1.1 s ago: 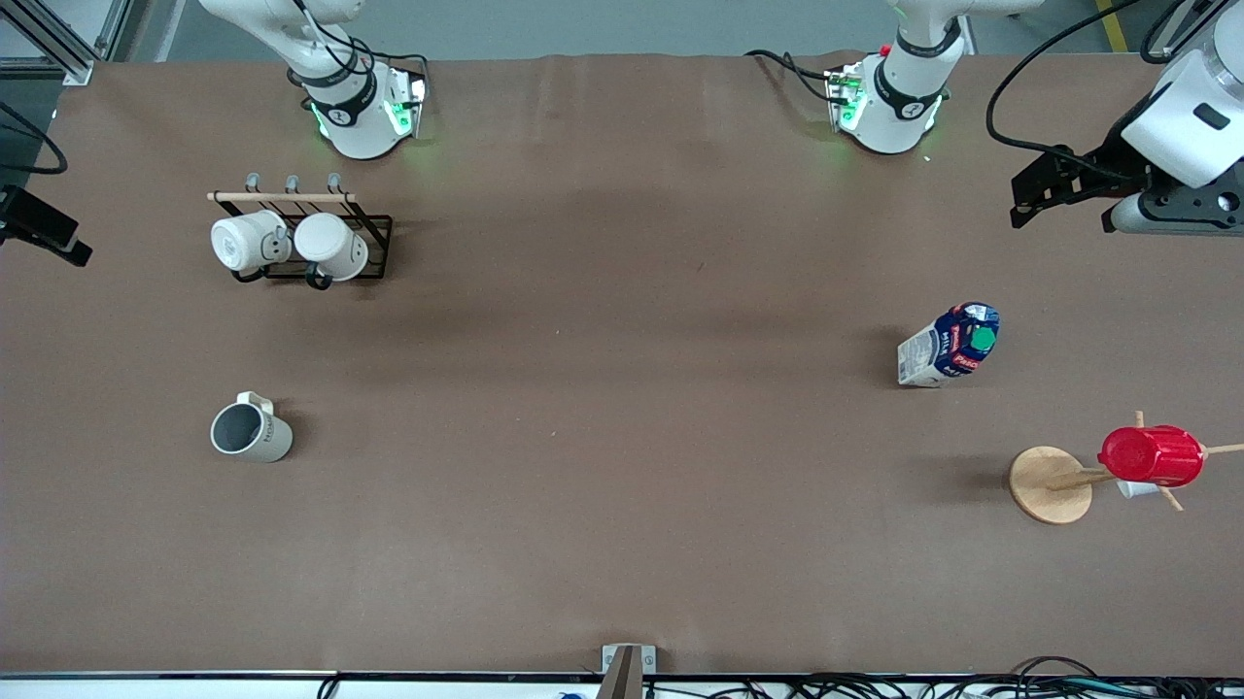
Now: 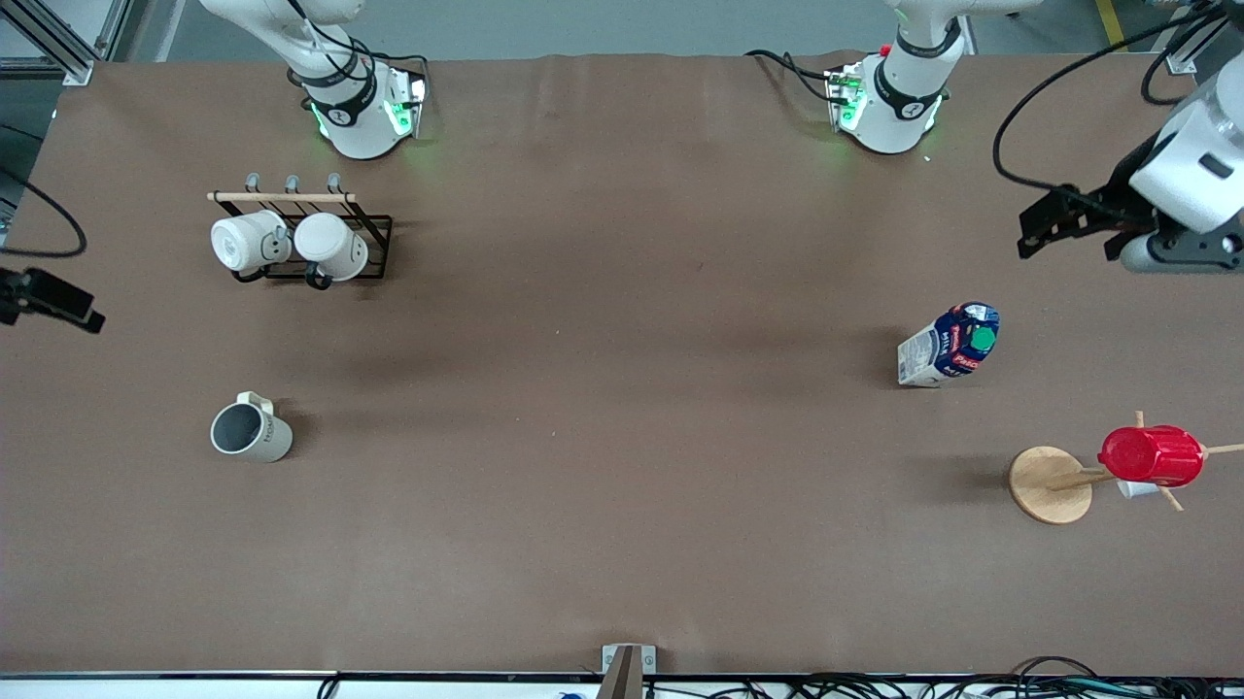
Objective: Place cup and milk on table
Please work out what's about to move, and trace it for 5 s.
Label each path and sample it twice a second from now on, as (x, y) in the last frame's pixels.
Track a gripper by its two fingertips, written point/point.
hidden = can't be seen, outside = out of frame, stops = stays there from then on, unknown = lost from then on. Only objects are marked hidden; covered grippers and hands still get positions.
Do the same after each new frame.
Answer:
grey mug: (251, 429) (251, 429) (251, 429) (251, 429) (251, 429) (245, 428) (272, 423) (402, 406) (519, 374) (558, 373) (593, 371)
blue and white milk carton: (949, 346) (949, 346) (949, 346) (949, 346) (949, 346) (957, 350) (976, 360) (978, 359) (927, 348) (833, 336) (742, 325)
robot's left gripper: (1024, 252)/(1103, 254) (994, 310)/(1062, 309) (965, 330)/(1025, 334) (954, 335)/(1011, 341) (950, 336)/(1004, 341) (956, 344)/(991, 348) (972, 346)/(978, 347) (963, 341)/(963, 341) (918, 332)/(918, 332) (828, 313)/(828, 313) (731, 306)/(731, 306)
robot's right gripper: (19, 317)/(98, 325) (93, 404)/(159, 408) (152, 431)/(211, 428) (181, 433)/(236, 429) (206, 434)/(239, 432) (220, 434)/(222, 434) (222, 424)/(224, 424) (374, 408)/(376, 408) (510, 371)/(512, 371) (556, 371)/(559, 371) (561, 368)/(576, 369)

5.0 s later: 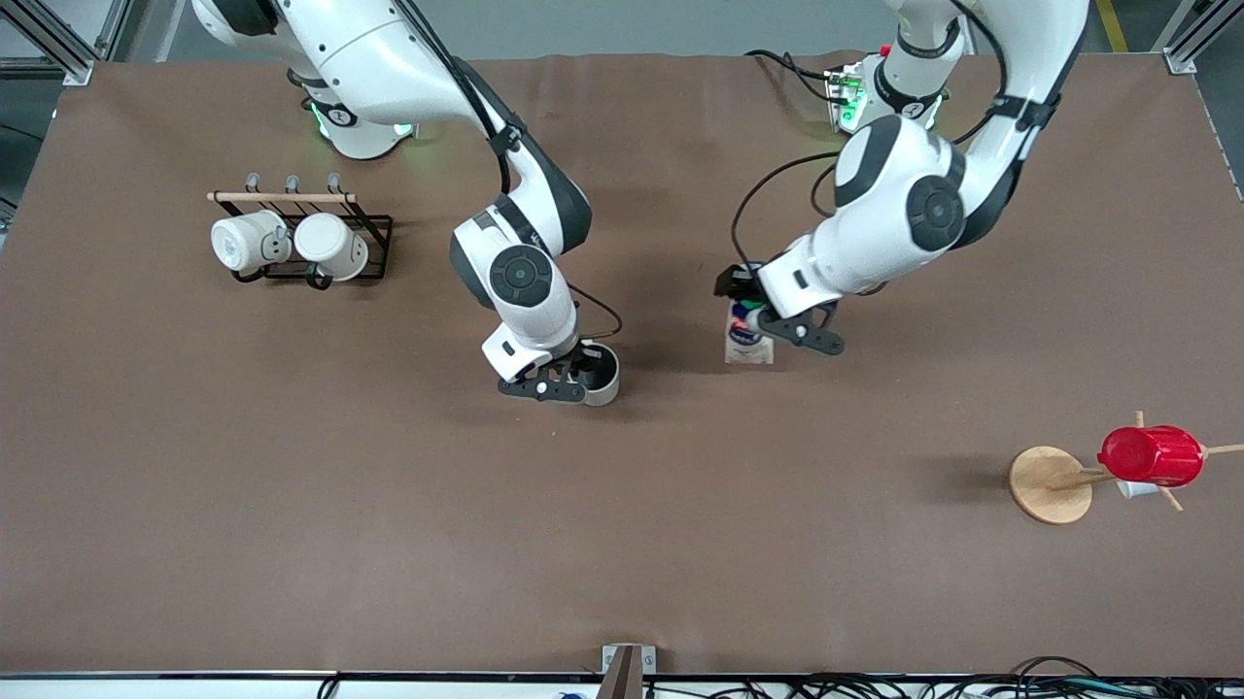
blue and white milk carton: (748, 324) (676, 335) (660, 356) stops
robot's left gripper: (738, 305)/(738, 305) (663, 321)/(663, 321) (647, 345)/(647, 345) (648, 352)/(648, 353) (640, 351)/(655, 356) (634, 355)/(683, 372) (729, 353)/(784, 369) (863, 339)/(928, 352) (939, 280)/(1014, 287) (956, 260)/(1034, 264) (1010, 254)/(1092, 257)
robot's right gripper: (561, 367)/(576, 369) (513, 376)/(561, 384) (260, 381)/(324, 402) (51, 319)/(118, 350) outside/(32, 248) outside/(71, 246) outside/(67, 250) stops

